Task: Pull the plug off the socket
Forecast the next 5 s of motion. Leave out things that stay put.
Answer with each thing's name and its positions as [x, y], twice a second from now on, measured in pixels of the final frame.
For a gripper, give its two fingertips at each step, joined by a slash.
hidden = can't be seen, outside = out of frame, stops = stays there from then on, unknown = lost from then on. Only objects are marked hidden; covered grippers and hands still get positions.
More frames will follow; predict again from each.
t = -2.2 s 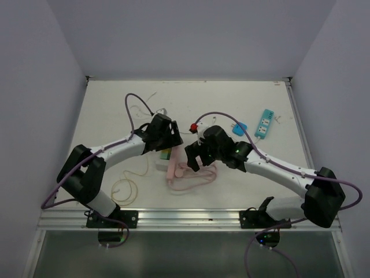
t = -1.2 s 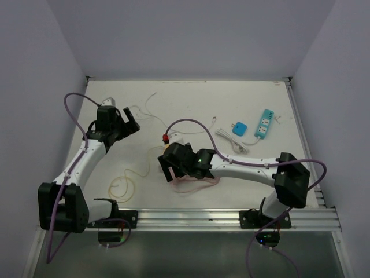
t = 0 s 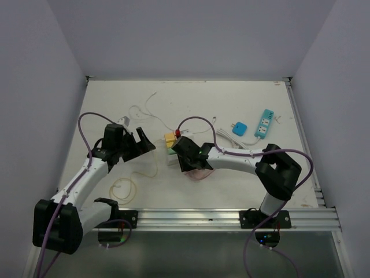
white plug: [172, 160] [169, 158] [169, 158] [170, 157] [174, 154] stops
green plug: [172, 151] [168, 149] [168, 149] [170, 148] [174, 145] [178, 143] stops
yellow plug: [171, 144] [166, 143] [164, 144] [165, 144] hidden [175, 137] stops
orange-yellow plug with cable: [169, 137] [164, 136] [162, 138] [162, 138] hidden [173, 131] stops
robot's left gripper: [139, 154]/[154, 147] [142, 149]/[157, 143] [146, 145]/[161, 138] [143, 134]/[158, 127] [165, 149]/[180, 143] [167, 155]/[182, 148] [168, 158]/[183, 150] [171, 158]/[183, 149] [172, 157]/[182, 149] [171, 157]/[182, 146] [172, 153]/[180, 145]
robot's right gripper: [183, 167]/[188, 165] [179, 163]/[184, 161] [180, 164]/[184, 161] [182, 161]/[187, 160] [185, 159]/[190, 158] stops

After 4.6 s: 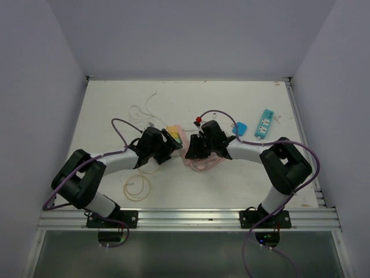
white plug: [175, 152] [174, 151] [170, 153] [162, 151] [153, 140] [143, 131] [132, 134] [126, 132] hidden [124, 129] [124, 129]
yellow plug: [174, 136] [173, 135] [168, 137] [170, 134] [176, 130] [180, 129] stops
orange-yellow plug with cable: [172, 130] [170, 129] [166, 131] [168, 128] [176, 124] [180, 123] stops
robot's left gripper: [171, 156]/[181, 146] [171, 154]/[180, 146] [166, 153]/[174, 146] [159, 152]/[165, 144] [160, 136]/[167, 130] [139, 139]/[147, 132] [129, 134]/[135, 126] [121, 137]/[132, 123] [129, 129]/[143, 119] [159, 141]/[174, 134] [178, 136]/[193, 131]

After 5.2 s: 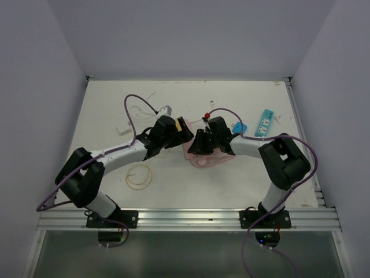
pink power strip: [187, 140] [187, 140] [187, 140] [187, 140] [186, 141] [183, 143] [193, 138] stops
green plug: hidden [182, 136] [182, 136] [181, 136] [180, 138] [176, 141] [178, 133] [165, 124] [138, 126] [133, 135] [130, 137]
yellow plug: [180, 129] [180, 129] [181, 129] [181, 129] [178, 130] [175, 133] [187, 127] stops
orange-yellow plug with cable: [180, 123] [180, 123] [180, 123] [180, 123] [178, 124] [172, 127] [187, 120] stops
robot's left gripper: [178, 141]/[193, 135] [171, 137]/[185, 130] [173, 138]/[185, 131] [178, 137]/[184, 134] [176, 139]/[182, 135] [173, 143]/[178, 138] [174, 135]/[179, 130] [170, 130]/[175, 127] [132, 130]/[137, 125] [129, 139]/[137, 129] [124, 133]/[136, 121]

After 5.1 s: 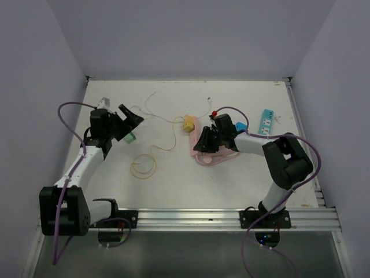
pink power strip: [195, 137] [194, 137] [194, 137] [194, 137] [194, 137] [194, 137] [191, 138] [187, 139] [190, 141] [195, 147] [195, 148]
yellow plug: [188, 126] [187, 127] hidden [187, 127] [186, 127] [187, 127] [183, 129] [179, 131] [181, 133] [187, 138] [188, 139]
orange-yellow plug with cable: [190, 119] [188, 119] [186, 120] [186, 120] [186, 120] [186, 120] [182, 122] [177, 124] [180, 126] [185, 131] [187, 131]
robot's left gripper: [130, 130]/[143, 119] [171, 125]/[185, 120] [183, 131]/[197, 126] [175, 129]/[187, 122] [179, 129]/[190, 122] [184, 129]/[189, 126] [180, 131]/[185, 127] [175, 133]/[181, 129] [178, 135]/[183, 131] [183, 140]/[189, 137] [185, 141]/[191, 138]

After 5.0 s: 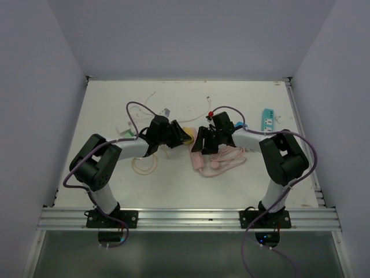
pink power strip: [195, 148] [194, 149] [194, 149] [196, 147] [199, 147] [202, 148] [203, 148] [203, 149] [203, 150] stops
yellow plug: [188, 139] [187, 140] [186, 138] [181, 129] [168, 126] [152, 125] [150, 130] [149, 135] [148, 138] [149, 138] hidden
orange-yellow plug with cable: [187, 131] [186, 132] [186, 132] [190, 131] [193, 131] [195, 132] [195, 132] [195, 133] [194, 134] stops
robot's left gripper: [185, 141]/[191, 138] [185, 142]/[190, 138] [181, 141]/[186, 137] [182, 134]/[187, 131] [155, 119]/[161, 116] [147, 127]/[154, 124] [145, 132]/[151, 129] [137, 135]/[152, 128] [159, 130]/[175, 125] [177, 134]/[191, 130] [186, 140]/[194, 137]
robot's right gripper: [192, 151]/[201, 153] [192, 151]/[195, 152] [192, 152]/[196, 153] [194, 151]/[198, 152] [198, 150]/[202, 151] [200, 151]/[204, 152] [201, 152]/[205, 152] [201, 152]/[205, 153] [200, 153]/[204, 154] stops

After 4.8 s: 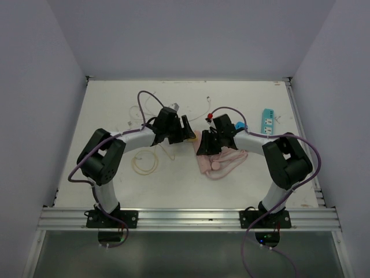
orange-yellow plug with cable: [193, 136] [193, 137] [192, 137] [191, 137] [191, 137] [189, 138] [184, 134] [176, 128] [173, 130] [175, 139] [175, 139]
robot's left gripper: [183, 140]/[195, 136] [189, 139]/[194, 137] [189, 140]/[194, 137] [188, 139]/[193, 137] [187, 141]/[192, 139] [186, 141]/[191, 139] [181, 140]/[186, 137] [175, 130]/[179, 127] [169, 134]/[173, 132] [171, 140]/[177, 137] [162, 136]/[177, 131]
robot's right gripper: [198, 155]/[202, 155] [198, 155]/[202, 155] [195, 155]/[202, 156] [193, 153]/[200, 154] [191, 150]/[200, 151] [194, 151]/[198, 151] [192, 151]/[196, 151] [197, 146]/[201, 147] [201, 146]/[206, 147] stops

